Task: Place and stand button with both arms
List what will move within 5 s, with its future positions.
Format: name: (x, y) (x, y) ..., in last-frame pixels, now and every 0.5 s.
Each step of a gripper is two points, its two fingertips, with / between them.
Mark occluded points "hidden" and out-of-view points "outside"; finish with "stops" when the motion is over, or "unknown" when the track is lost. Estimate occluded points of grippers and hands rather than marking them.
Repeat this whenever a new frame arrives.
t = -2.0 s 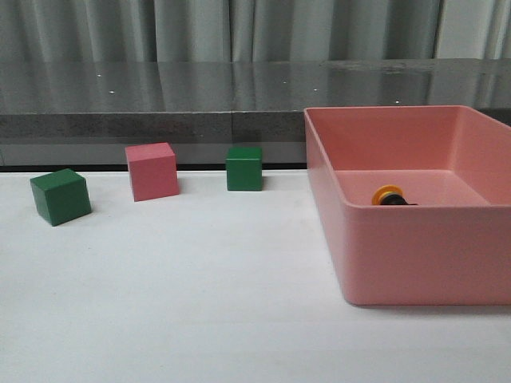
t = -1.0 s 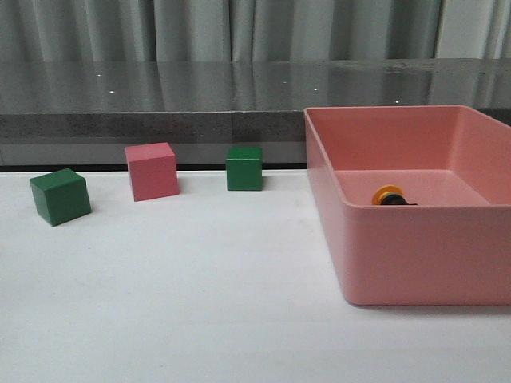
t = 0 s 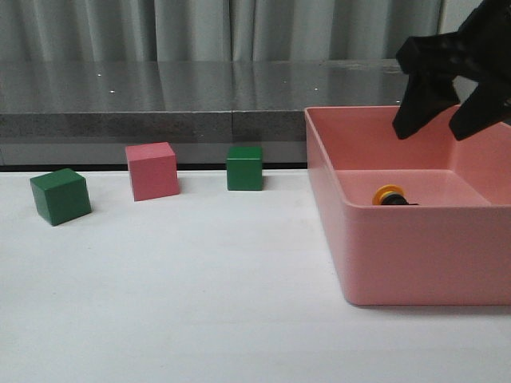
yellow-capped push button: (397, 204) (396, 193) (396, 182) (312, 48) (168, 201) (158, 224) (164, 239) stops
robot's right gripper: (408, 127)/(456, 128) (392, 199)/(439, 197) (389, 209)/(421, 209) (288, 51)/(316, 51) (164, 212)/(176, 190) (152, 238)/(164, 213) (151, 240)/(165, 211) (181, 76)/(181, 76) outside outside outside

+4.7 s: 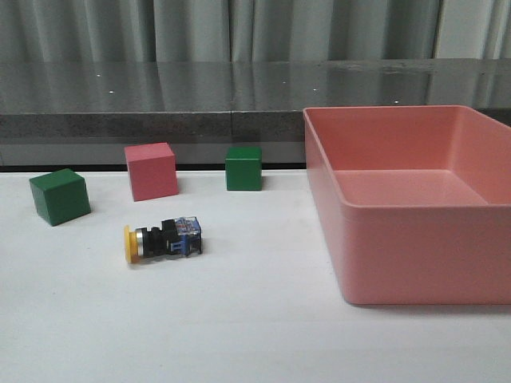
yellow-capped push button: (164, 239) (164, 239) (164, 239) (164, 239) (164, 239) (164, 239) (164, 239) (164, 239) (148, 168) (134, 100) (132, 149)
robot's left gripper: outside outside outside outside (108, 169)/(117, 181) (112, 141)/(127, 170) (167, 192)/(174, 223) (164, 238)/(171, 269) (168, 240)/(172, 257) (120, 98)/(116, 114) (99, 129)/(92, 145)

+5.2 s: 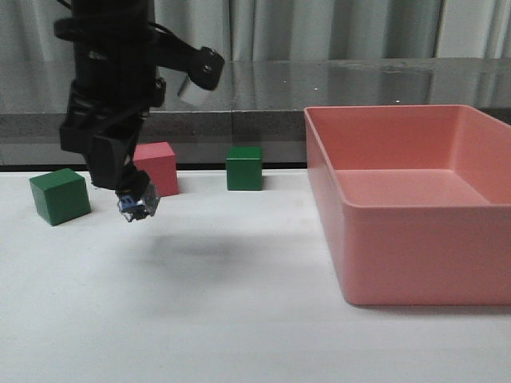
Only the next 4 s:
yellow-capped push button: (132, 188) (136, 198) (141, 205) (143, 209) (141, 212) (141, 215) (139, 217) (135, 221) (133, 224)
robot's left gripper: (117, 162)/(106, 179) (130, 179)/(115, 195) (131, 179)/(115, 195) (134, 185)/(118, 201) (125, 186)/(109, 202) (129, 191)/(114, 208) (130, 191)/(114, 209) (137, 189)/(112, 217) (92, 148)/(76, 177)

